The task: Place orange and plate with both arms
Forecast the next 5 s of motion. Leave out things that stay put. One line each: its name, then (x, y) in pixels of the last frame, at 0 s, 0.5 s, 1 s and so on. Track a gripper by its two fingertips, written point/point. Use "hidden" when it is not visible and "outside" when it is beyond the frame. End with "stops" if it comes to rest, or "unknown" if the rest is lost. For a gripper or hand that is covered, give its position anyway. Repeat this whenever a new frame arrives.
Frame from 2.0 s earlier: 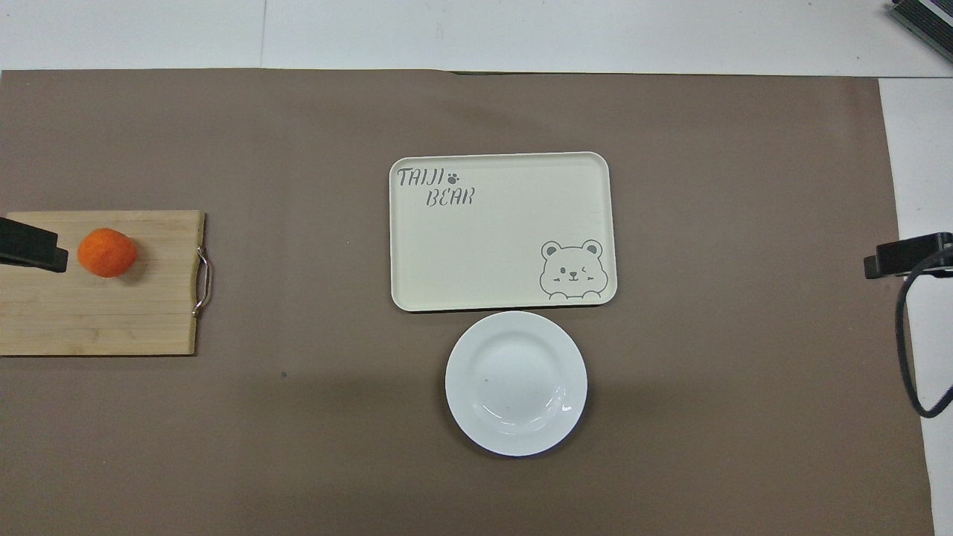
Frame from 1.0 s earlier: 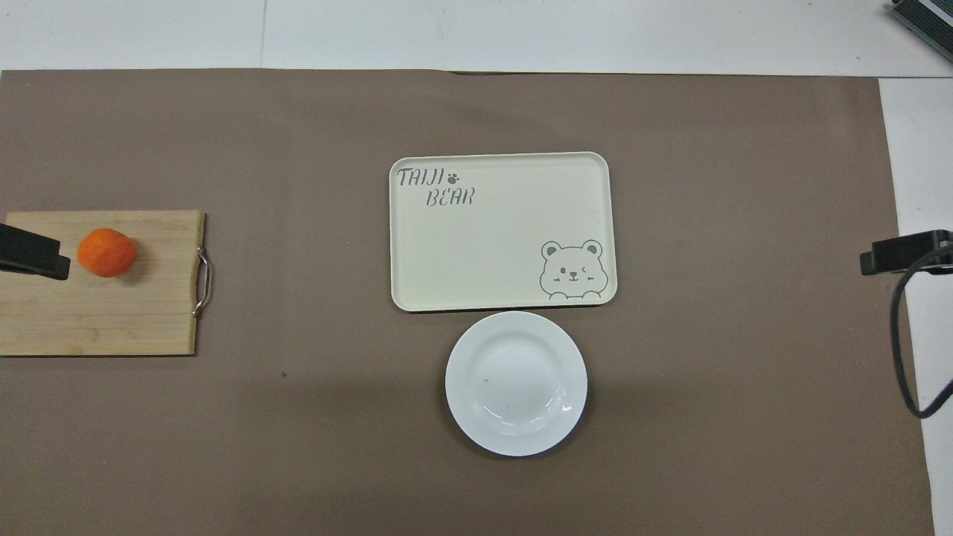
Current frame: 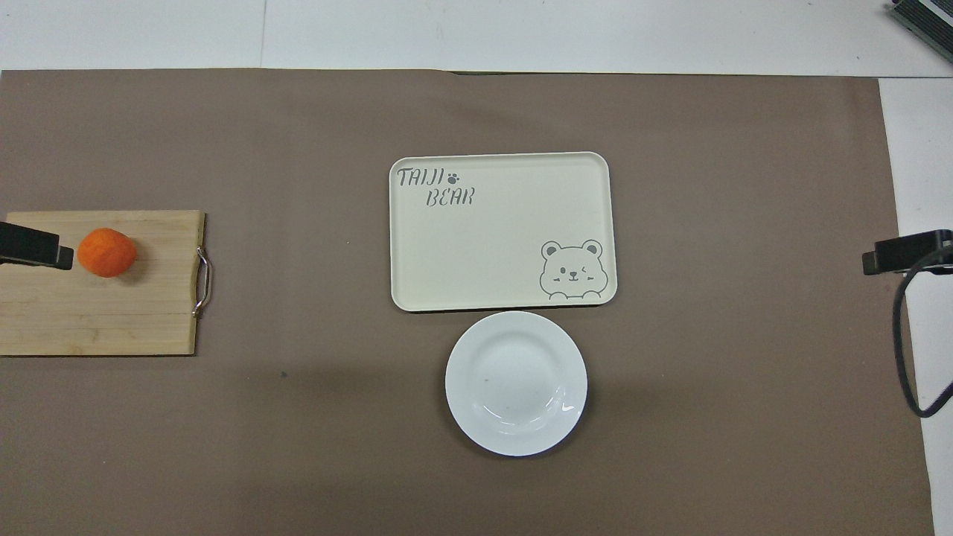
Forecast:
orange: (107, 252) (107, 252) (107, 252) (107, 252) (107, 252) (98, 249) (106, 241) (97, 237) (83, 222) (138, 232) (254, 268)
robot's left gripper: (63, 257)/outside (59, 239)/outside (71, 234)/(8, 219) (129, 256)/(77, 242) (136, 260)/(86, 245) (121, 253)/(69, 238) (125, 254)/(84, 241) (112, 243)/(71, 230) (117, 236)/(69, 226) (178, 243)/(124, 240) (288, 273)/(231, 277)

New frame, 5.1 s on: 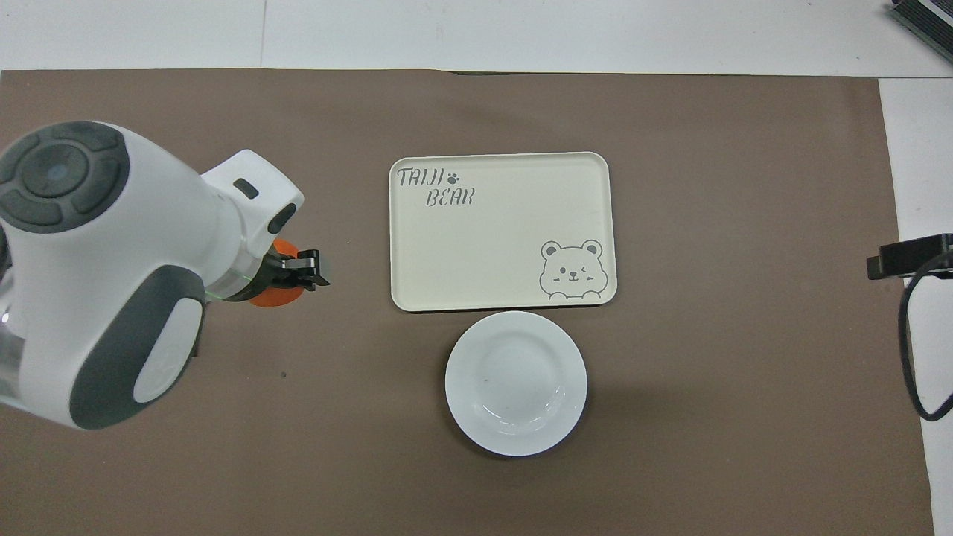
orange: (272, 274) (326, 298) hidden hidden hidden hidden (509, 384) stops
robot's left gripper: (305, 279)/(248, 283) (409, 326)/(353, 334) (491, 351)/(441, 358) (517, 357)/(472, 364) (523, 367)/(480, 371) (533, 374)/(479, 378) (485, 312)/(427, 322) (387, 248)/(323, 253) (236, 221)/(166, 220) (157, 228)/(79, 224) (109, 247)/(20, 239)

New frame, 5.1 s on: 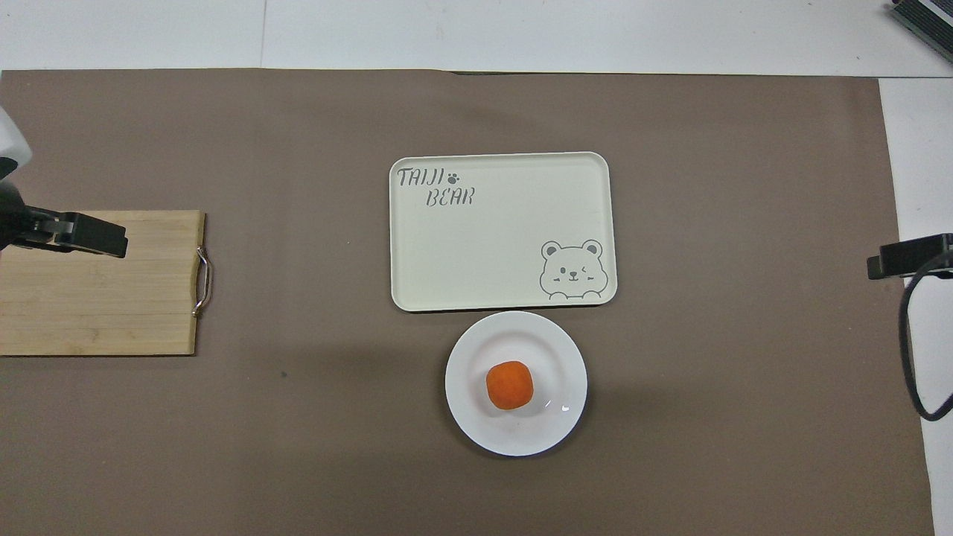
robot's right gripper: outside/(877, 268) outside/(877, 268) outside/(877, 268) outside/(877, 268) outside/(877, 268) outside/(877, 268) outside/(877, 268) outside/(874, 269) (870, 255)/(800, 253) (709, 281)/(668, 268) (649, 326)/(621, 317)

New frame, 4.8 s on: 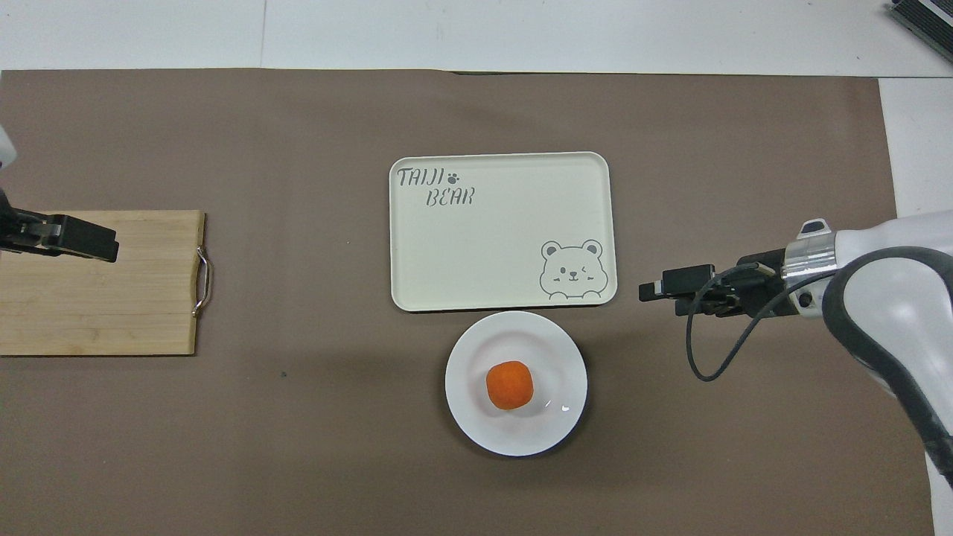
orange: (509, 384) (509, 384) (509, 384) (509, 384) (509, 384) (499, 377) (482, 348) (492, 261) (490, 185) (500, 184) (493, 191)
white round plate: (515, 383) (515, 383) (515, 383) (515, 383) (515, 383) (510, 377) (505, 348) (506, 266) (514, 192) (508, 210) (504, 222)
robot's right gripper: (671, 309)/(639, 296) (619, 354)/(596, 349) (608, 366)/(588, 367) (578, 373)/(557, 375) (572, 379)/(555, 379) (560, 379)/(559, 379) (556, 349)/(556, 349) (560, 272)/(559, 271) (567, 204)/(566, 203) (558, 217)/(557, 217) (550, 232)/(549, 231)

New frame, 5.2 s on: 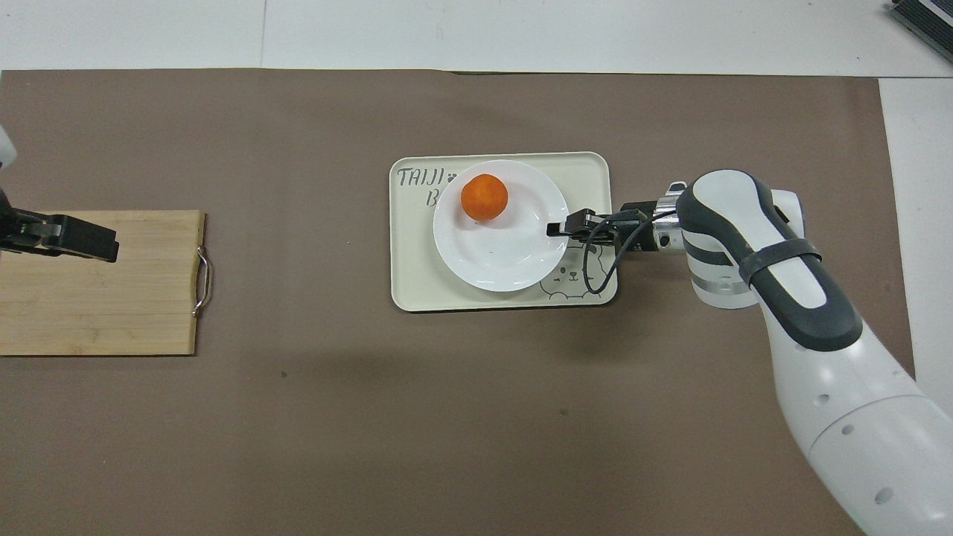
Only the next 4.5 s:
orange: (484, 197) (499, 199) (509, 201) stops
robot's right gripper: (547, 238)/(545, 236) (572, 232)/(552, 217) (631, 219)/(599, 204) (720, 210)/(669, 201) (828, 226)/(765, 221) (939, 240)/(859, 235) outside/(881, 241) outside/(875, 250) (942, 260)/(858, 258) (949, 260)/(862, 260)

